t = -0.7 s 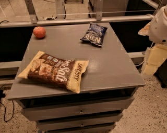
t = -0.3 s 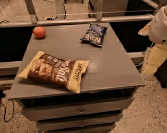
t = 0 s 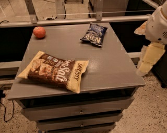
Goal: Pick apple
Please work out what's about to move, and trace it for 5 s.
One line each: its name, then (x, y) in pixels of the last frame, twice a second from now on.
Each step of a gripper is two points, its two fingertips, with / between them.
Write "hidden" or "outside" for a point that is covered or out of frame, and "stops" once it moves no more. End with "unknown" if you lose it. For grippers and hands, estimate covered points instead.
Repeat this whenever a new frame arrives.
robot gripper: (140, 74)/(135, 32) (112, 59)/(110, 26) (84, 46)/(88, 18) (70, 41)/(76, 15) (59, 40)/(66, 16) (49, 41)/(58, 19) (44, 42)/(53, 22) (36, 41)/(45, 24) (32, 40)/(42, 25) (32, 39)/(40, 26) (35, 36)/(39, 28)

